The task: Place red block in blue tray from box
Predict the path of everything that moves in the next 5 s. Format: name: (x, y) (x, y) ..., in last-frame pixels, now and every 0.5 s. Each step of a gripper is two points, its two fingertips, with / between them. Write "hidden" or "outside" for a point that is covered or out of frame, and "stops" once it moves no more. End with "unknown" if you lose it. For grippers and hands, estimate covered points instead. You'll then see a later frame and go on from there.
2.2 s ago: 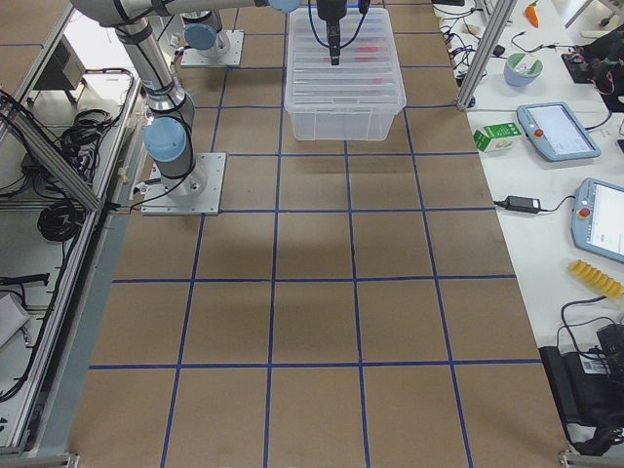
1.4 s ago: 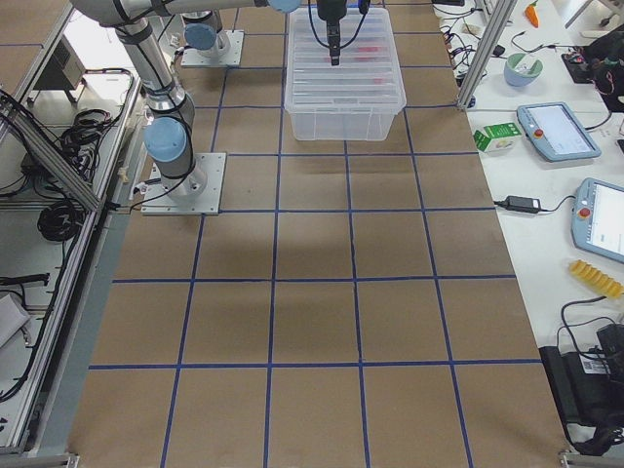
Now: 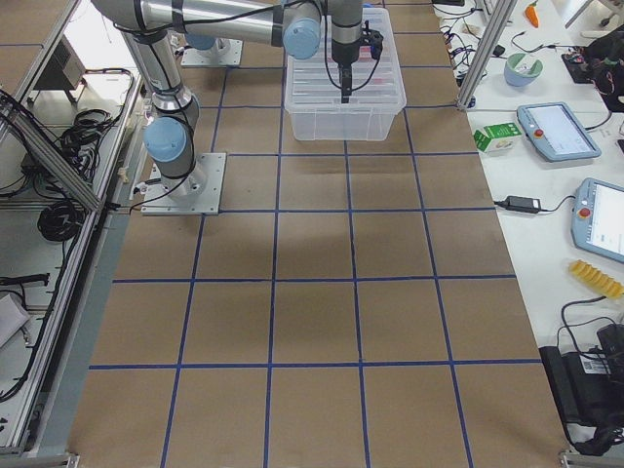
clear plastic box lid: (343, 57) (343, 57) (343, 57) (343, 59) (344, 67) (344, 75) (345, 81) (345, 86) (345, 88) stops
robot's right gripper: (344, 84)/(346, 104) (348, 99)/(351, 118) (348, 105)/(351, 123) (349, 115)/(352, 132) (352, 123)/(355, 141) (353, 130)/(355, 148) (353, 137)/(355, 155) (353, 143)/(356, 162) (352, 147)/(355, 167) stops

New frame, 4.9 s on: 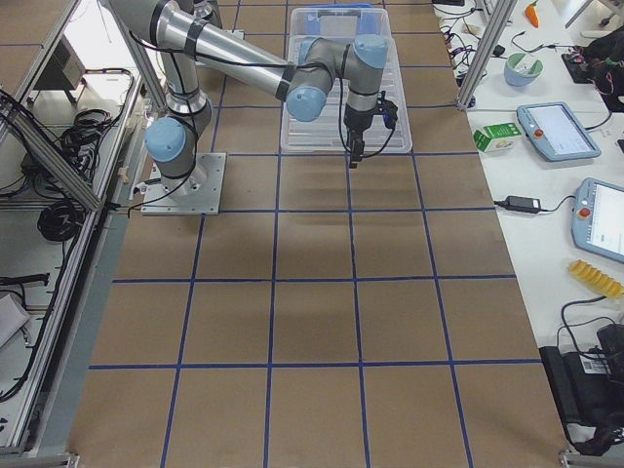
robot's left gripper: outside (329, 13)/(338, 24) (327, 26)/(336, 37) (326, 37)/(335, 48) (326, 42)/(335, 54) (325, 48)/(334, 59) (326, 53)/(335, 63) (329, 57)/(334, 65) (333, 54)/(335, 58) (336, 42)/(339, 46) (336, 29)/(339, 33)
robot's right gripper: (350, 149)/(353, 169) (351, 149)/(354, 169) (355, 106)/(357, 127) (342, 55)/(340, 75) (338, 54)/(336, 73) stops

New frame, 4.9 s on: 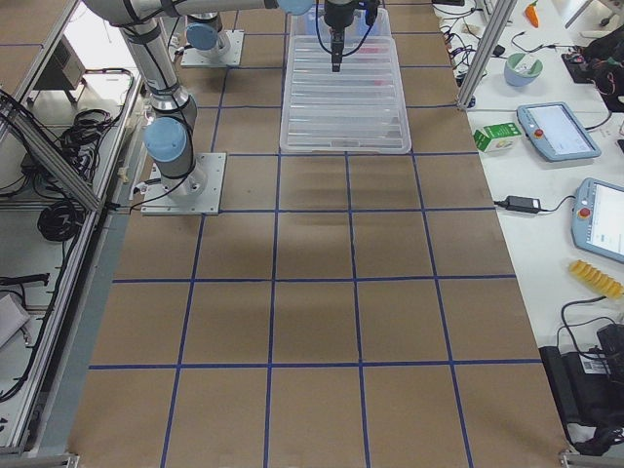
clear plastic box lid: (344, 93) (344, 93) (344, 93) (344, 93) (344, 93) (344, 93) (344, 93) (344, 91) (345, 86) (345, 78) (344, 66)
robot's left gripper: (335, 31)/(338, 36) (343, 4)/(345, 8) outside (341, 4)/(341, 7) (338, 16)/(339, 19) (342, 5)/(343, 12) outside outside outside stops
robot's right gripper: (337, 51)/(336, 71) (337, 52)/(337, 71) (337, 52)/(337, 72) (337, 52)/(337, 72) (339, 55)/(339, 75) (344, 90)/(346, 112) (335, 142)/(337, 164) (330, 158)/(332, 180) (331, 157)/(334, 179) (334, 136)/(337, 155) (334, 120)/(337, 139)

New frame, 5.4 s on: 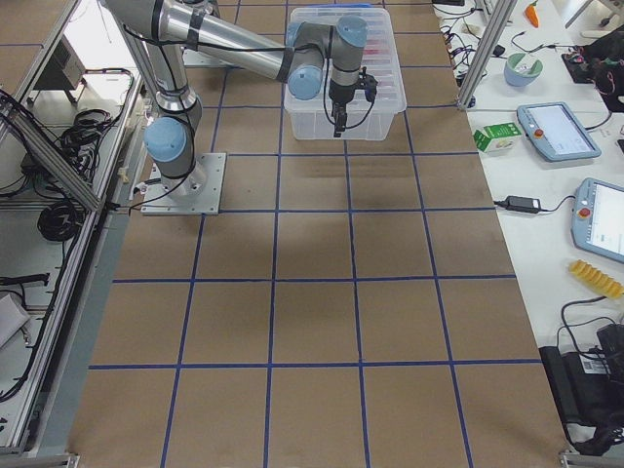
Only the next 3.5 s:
robot's right gripper: (335, 117)/(337, 136) (339, 97)/(342, 116) (332, 62)/(334, 82) (327, 52)/(329, 72) (328, 50)/(330, 69) (332, 47)/(335, 66) stops

